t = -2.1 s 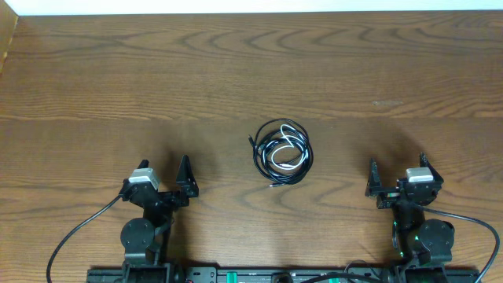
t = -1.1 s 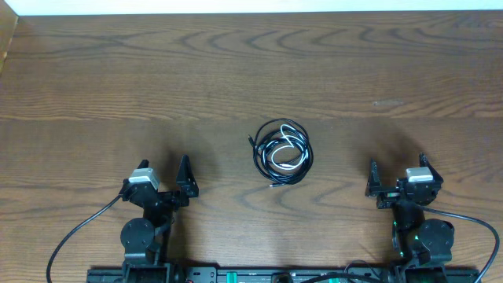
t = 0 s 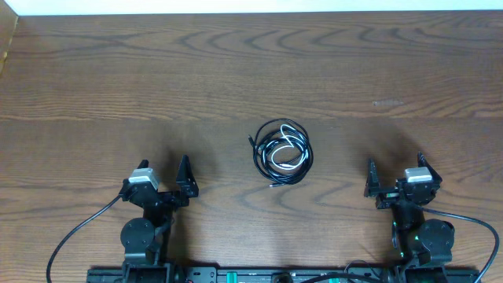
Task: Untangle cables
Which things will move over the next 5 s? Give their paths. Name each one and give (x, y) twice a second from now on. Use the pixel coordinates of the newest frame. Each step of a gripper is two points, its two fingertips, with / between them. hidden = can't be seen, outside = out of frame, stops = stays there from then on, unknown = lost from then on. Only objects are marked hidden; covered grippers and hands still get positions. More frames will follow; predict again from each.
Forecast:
robot's left gripper: (148, 161)/(186, 158) (147, 161)/(185, 156) (146, 152)/(185, 145) (144, 158)/(183, 150) (150, 197)/(189, 183) (151, 177)/(189, 163) (167, 152)/(206, 144) (204, 129)/(239, 129) (246, 142)/(269, 146) (250, 146)/(271, 151) (255, 151)/(266, 154)
robot's right gripper: (370, 160)/(415, 156) (375, 163)/(421, 158) (373, 148)/(418, 143) (368, 143)/(413, 133) (363, 156)/(406, 148) (357, 150)/(398, 139) (343, 154)/(377, 145) (327, 146)/(359, 140) (341, 149)/(378, 144) stops

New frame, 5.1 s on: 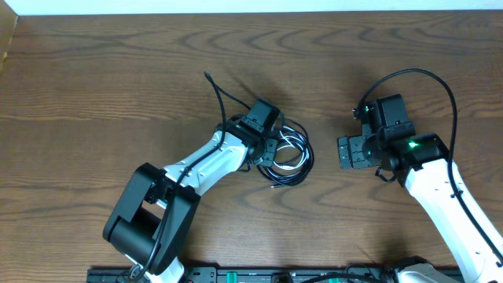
white cable: (287, 151) (280, 143) (294, 128) (312, 130) (283, 137) (277, 138) stops
black cable with silver plugs: (284, 156) (275, 148) (287, 130) (313, 132) (292, 142) (286, 142) stops
thin black cable: (283, 152) (274, 144) (289, 127) (308, 128) (274, 137) (263, 139) stops
robot's left gripper: (258, 152)/(267, 154) (265, 143)/(266, 143) (279, 117)/(281, 117) (286, 97)/(287, 97) (228, 116)/(230, 116) (211, 119)/(239, 120) (179, 127)/(211, 123) (173, 134)/(205, 128) stops
robot's right gripper: (342, 151)/(379, 145) (341, 151)/(380, 146) (341, 152)/(380, 147) (341, 133)/(379, 138) (351, 157)/(390, 156) (358, 151)/(400, 148) (342, 132)/(380, 128) (319, 139)/(354, 132) (320, 138)/(356, 131) (311, 127)/(347, 118) (267, 145)/(296, 131)

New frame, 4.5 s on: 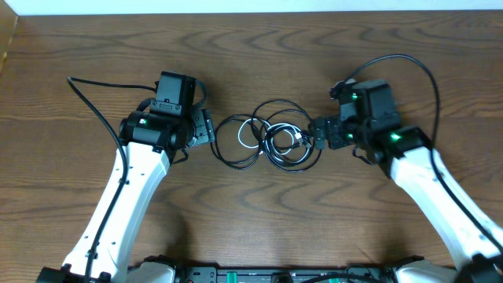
white cable: (277, 138) (276, 139) (275, 139) (306, 116) (272, 110) (248, 111) (248, 112) (250, 112) (269, 103) (285, 94) (283, 99)
black cable with silver plugs: (286, 142) (286, 143) (286, 144) (313, 121) (278, 118) (255, 121) (255, 121) (256, 121) (272, 107) (286, 93) (286, 97)
thin black cable: (261, 139) (262, 140) (263, 140) (294, 127) (278, 120) (255, 127) (250, 132) (249, 133) (252, 136) (257, 138) (262, 137)
robot's left gripper: (174, 132)/(205, 126) (174, 132)/(205, 126) (174, 132)/(205, 126) (174, 131)/(205, 125) (174, 131)/(205, 125) (180, 116)/(216, 111) (211, 108)/(235, 107) (219, 121)/(235, 120) (250, 107)/(251, 107) (262, 86)/(263, 86) (244, 88)/(245, 89)
robot's right gripper: (309, 127)/(344, 119) (266, 147)/(295, 132) (273, 151)/(273, 151) (309, 102)/(309, 102) (305, 99)/(308, 98) (334, 117)/(353, 116) (352, 121)/(378, 121) (352, 124)/(379, 124) (353, 122)/(381, 123) (324, 106)/(357, 105) (317, 92)/(347, 85)

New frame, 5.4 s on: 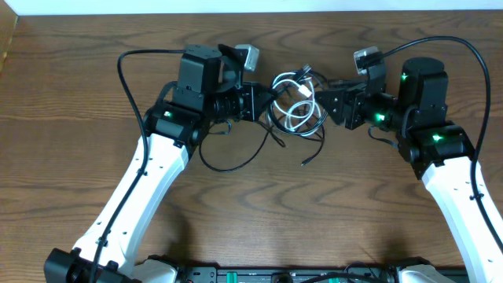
white cable: (296, 104) (323, 117) (314, 133) (309, 134) (309, 133) (286, 126) (250, 128) (284, 144) (282, 148) (289, 145) (295, 143)
black cable with silver plugs: (297, 102) (336, 109) (325, 112) (317, 116) (313, 111) (286, 87) (260, 66) (284, 73) (286, 78) (289, 77) (292, 76)
thin black cable: (263, 140) (267, 148) (272, 149) (272, 149) (272, 149) (269, 147) (266, 148) (270, 151) stops
robot's left gripper: (273, 93)/(275, 93) (260, 109)/(262, 109) (244, 110)/(248, 110) (272, 105)/(283, 107) (291, 100)/(304, 104) (271, 64)/(272, 65) (274, 50)/(276, 51) (297, 55)/(298, 56) stops
robot's right gripper: (317, 95)/(331, 90) (355, 107)/(355, 107) (335, 106)/(335, 106) (326, 109)/(326, 109) (325, 109)/(325, 109) (342, 112)/(359, 110) (314, 113)/(340, 104) (308, 107)/(334, 98) (306, 138)/(328, 112) (298, 143)/(313, 113) (318, 118)/(318, 118)

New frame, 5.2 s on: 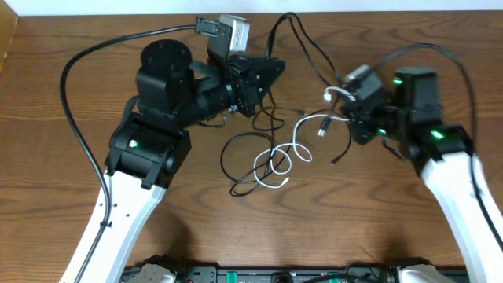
white cable: (298, 141) (289, 145) (280, 148) (275, 149) (274, 149) (272, 148) (271, 147) (271, 146) (275, 143) (309, 123) (358, 106)
black cable with silver plugs: (293, 75) (277, 88) (260, 100) (253, 105) (251, 106) (250, 106) (250, 106) (250, 106) (247, 102) (242, 100) (243, 105)
thin black cable: (269, 155) (268, 157) (267, 159) (266, 160) (266, 160) (266, 160) (266, 160) (266, 160) (266, 159) (274, 155) (280, 155)
robot's left gripper: (282, 62)/(283, 63) (255, 52)/(256, 53) (250, 60)/(252, 61) (227, 68)/(228, 68) (225, 69)/(227, 69) (225, 69)/(227, 69) (225, 69)/(227, 69) (225, 66)/(227, 67) (219, 62)/(221, 62) (208, 59)/(210, 59) (200, 65)/(202, 65)
robot's right gripper: (342, 109)/(342, 109) (364, 109)/(364, 108) (318, 131)/(336, 117) (282, 139)/(300, 121) (284, 156)/(302, 128) (283, 148)/(295, 114) (275, 137)/(289, 106) (274, 133)/(286, 112) (287, 130)/(287, 130) (344, 108)/(344, 108) (443, 94)/(443, 94)

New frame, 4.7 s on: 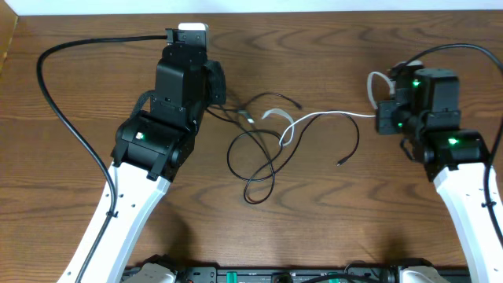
white cable: (330, 110) (376, 104) (422, 98) (444, 121) (484, 117) (477, 131) (474, 138) (473, 139) stops
black cable with silver plugs: (240, 101) (245, 108) (250, 116) (253, 121) (253, 121) (253, 121) (253, 121) (252, 119) (252, 118) (258, 117) (265, 118)
thin black cable: (279, 153) (281, 157) (283, 160) (284, 162) (284, 162) (284, 162) (284, 162) (284, 162) (284, 162) (286, 163) (288, 164)
robot's left gripper: (204, 59)/(205, 60) (204, 71)/(206, 71) (222, 90)/(224, 90) (223, 90)/(224, 91) (223, 90)/(224, 91) (223, 90)/(224, 91) (223, 90)/(224, 91) (223, 90)/(224, 91) (224, 84)/(226, 84) (250, 88)/(252, 89) (266, 97)/(285, 106)
robot's right gripper: (384, 103)/(384, 103) (484, 65)/(484, 65) outside outside outside outside outside outside outside (497, 141)/outside (470, 121)/(500, 140)

